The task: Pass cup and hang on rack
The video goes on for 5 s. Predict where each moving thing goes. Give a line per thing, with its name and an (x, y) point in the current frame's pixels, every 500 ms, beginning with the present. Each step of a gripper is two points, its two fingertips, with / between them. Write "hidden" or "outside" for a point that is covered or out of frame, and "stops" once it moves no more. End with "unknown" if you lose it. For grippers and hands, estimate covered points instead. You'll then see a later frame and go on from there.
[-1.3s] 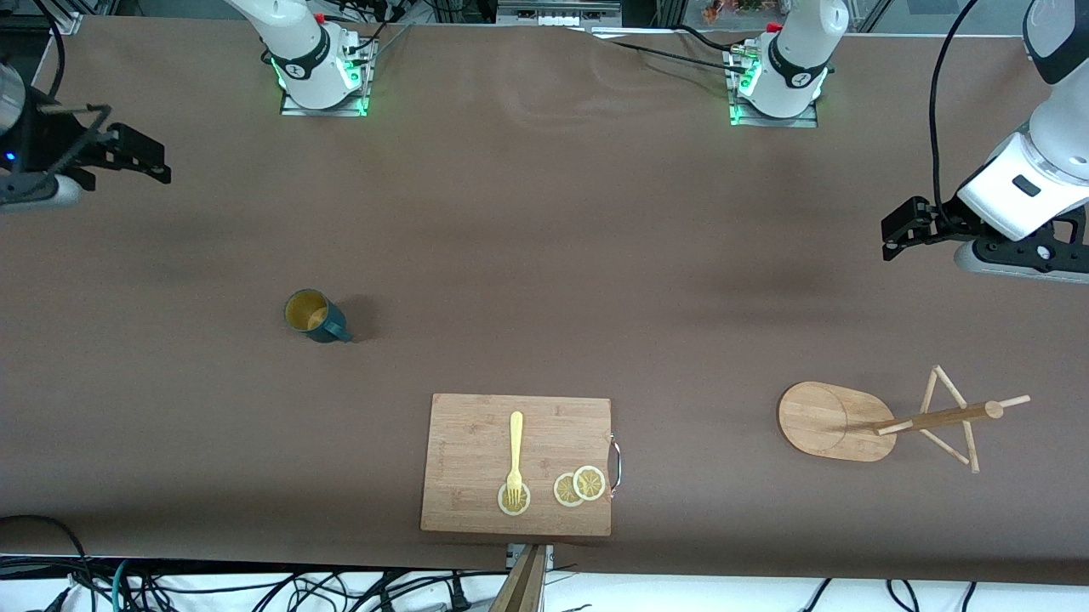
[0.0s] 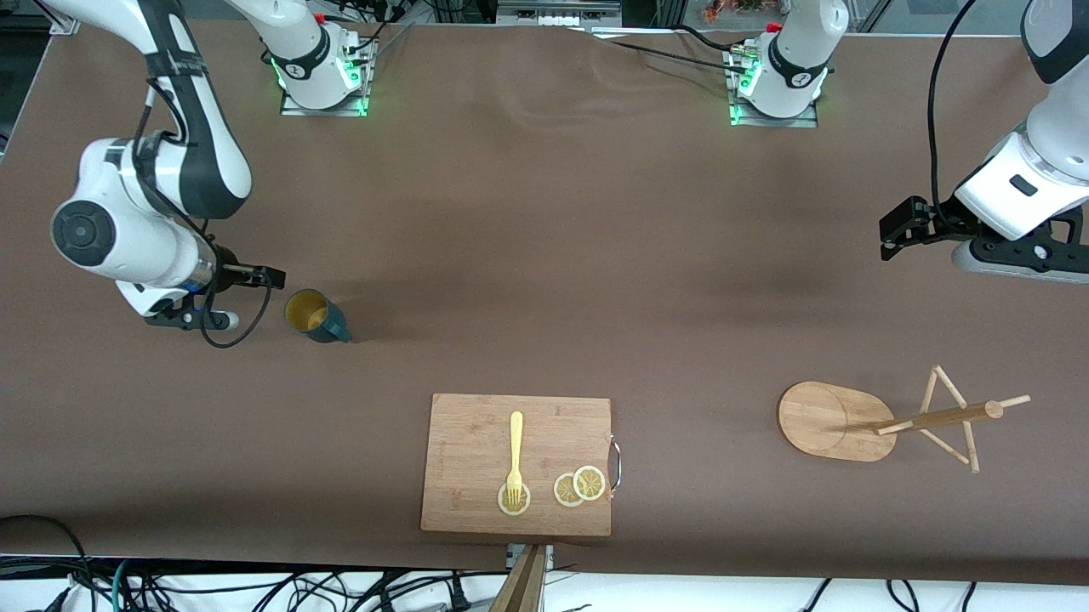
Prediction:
teal cup with yellow inside: (316, 316) (316, 316) (316, 316) (317, 316) (318, 316) (372, 302) (442, 282) (555, 247) (596, 243) stops
robot's right gripper: (230, 279)/(277, 284) (243, 294)/(286, 301) (245, 298)/(286, 306) (264, 306)/(297, 313) (291, 310)/(293, 310) (323, 306)/(325, 306) (407, 280)/(410, 280) (533, 242)/(535, 242) (570, 243)/(572, 243) (572, 242)/(574, 241) (567, 241)/(584, 239)

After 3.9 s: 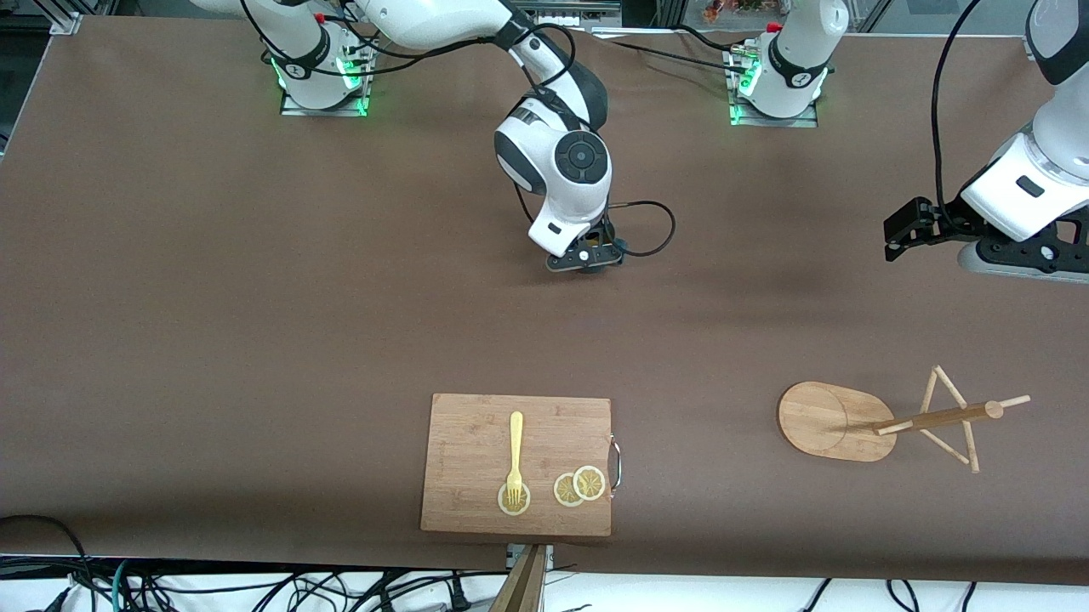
robot's left gripper: (889, 254)/(960, 262) (884, 253)/(955, 262) (884, 254)/(955, 262) (862, 240)/(930, 253) (787, 207)/(846, 230) (691, 208)/(733, 240) (688, 233)/(710, 277) (676, 237)/(682, 284) (653, 246)/(653, 293) (631, 243)/(629, 287) (618, 238)/(617, 277)
robot's right gripper: (569, 243)/(571, 243) (572, 241)/(574, 241) (569, 243)/(585, 241) (528, 231)/(564, 229) (363, 245)/(424, 249) (199, 172)/(263, 175) (181, 186)/(244, 189) (148, 187)/(212, 192) (135, 183)/(198, 189) (115, 167)/(182, 171) (116, 167)/(183, 171)

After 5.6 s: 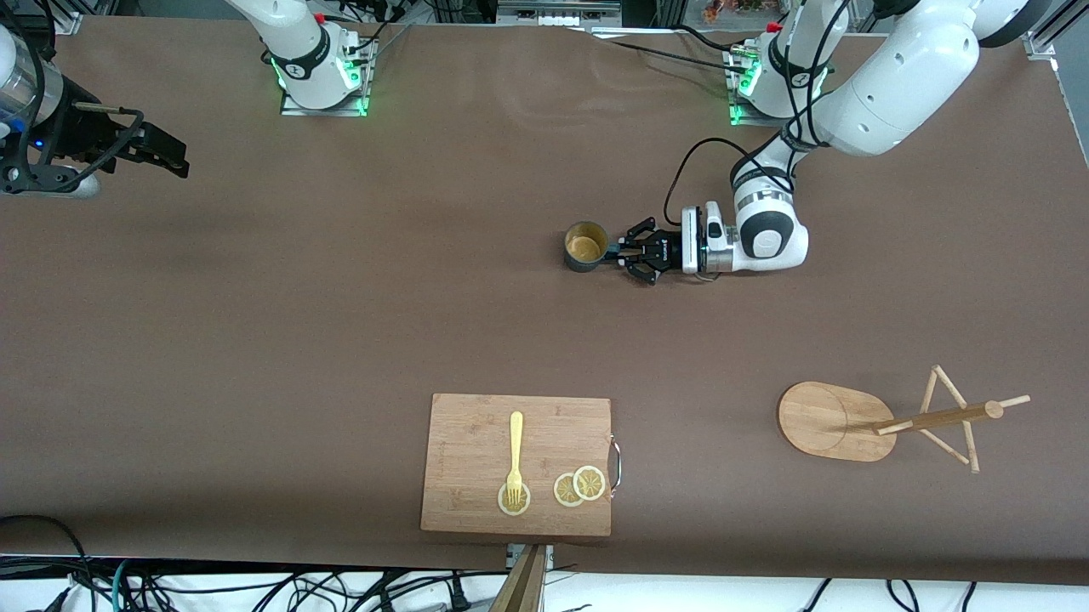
teal cup with yellow inside: (589, 247) (610, 256) (702, 244) (796, 232) (876, 257) (904, 309) (923, 339) (941, 369) (931, 378) stops
robot's left gripper: (605, 249)/(605, 259) (628, 256)/(628, 266) (741, 244)/(740, 255) (819, 229)/(818, 240) (900, 247)/(898, 256) (923, 293)/(916, 297) (951, 326)/(941, 328) (958, 352)/(948, 353) (983, 355)/(961, 357) (1022, 325)/(977, 334) (1009, 283)/(996, 299)

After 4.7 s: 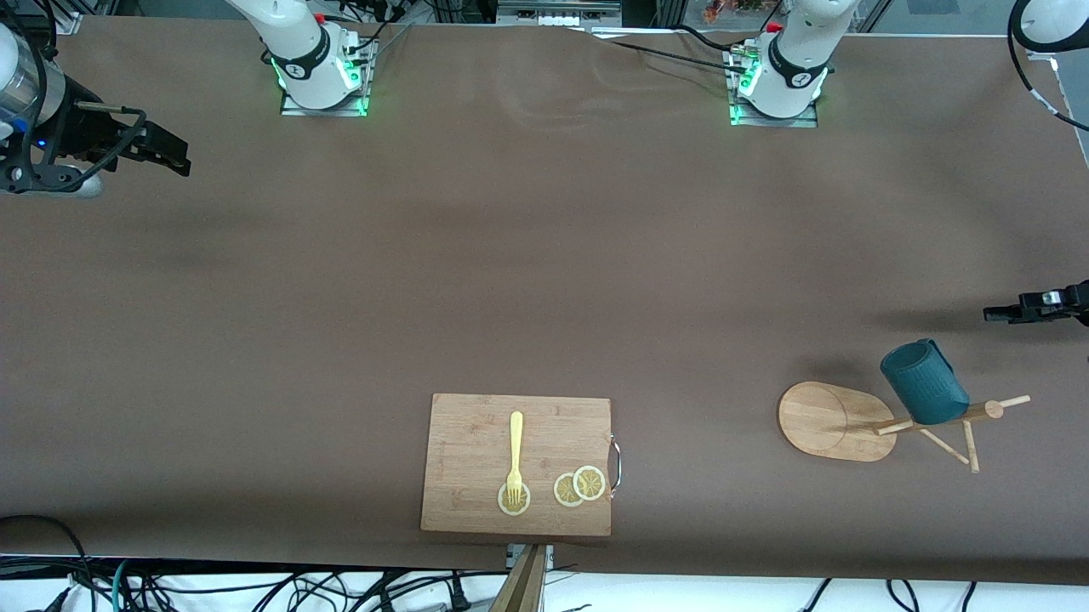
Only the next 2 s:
robot's left gripper: (1020, 302)/(986, 314) (985, 270)/(998, 292) (896, 250)/(947, 284) (877, 270)/(945, 287) (864, 238)/(928, 237)

